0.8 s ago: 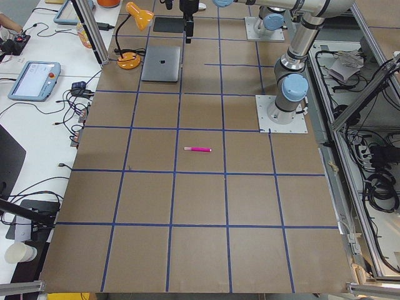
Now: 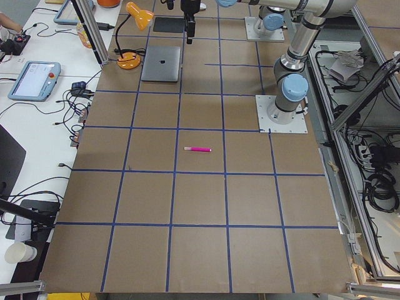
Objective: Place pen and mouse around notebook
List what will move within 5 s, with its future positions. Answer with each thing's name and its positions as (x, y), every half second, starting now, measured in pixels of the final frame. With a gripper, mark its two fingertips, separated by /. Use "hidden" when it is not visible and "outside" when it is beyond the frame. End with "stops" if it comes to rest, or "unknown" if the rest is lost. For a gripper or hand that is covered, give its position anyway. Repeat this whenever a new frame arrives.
pink pen: (198, 149) (198, 149) (198, 149) (198, 149) (198, 148) (198, 147) (189, 114) (189, 93) (192, 75) (194, 63) (195, 63)
white computer mouse: (198, 6) (198, 6) (198, 6) (198, 6) (198, 6) (198, 6) (198, 6) (192, 6) (185, 6) (176, 10) (167, 21)
right gripper: (189, 44)/(189, 39) (191, 87)/(191, 81) (192, 131)/(193, 124) (193, 153)/(194, 146) (194, 151)/(194, 146) (195, 149)/(195, 146) (188, 116)/(186, 114) (190, 94)/(186, 93) (193, 76)/(190, 75) (195, 64)/(192, 63) (196, 63)/(193, 62)
left gripper: outside outside outside outside outside (196, 9)/(196, 4) (196, 9)/(196, 4) (190, 9)/(190, 4) (182, 9)/(182, 4) (173, 13)/(173, 8) (163, 23)/(164, 18)

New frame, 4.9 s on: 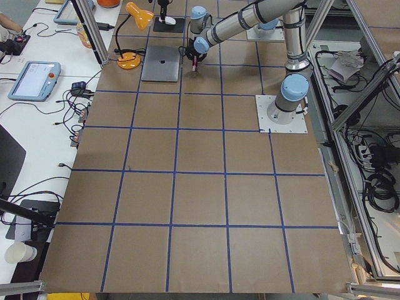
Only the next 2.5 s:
right gripper: (197, 64)/(193, 64) (194, 58)/(192, 56) (192, 51)/(190, 47) (190, 46)/(189, 41) stops

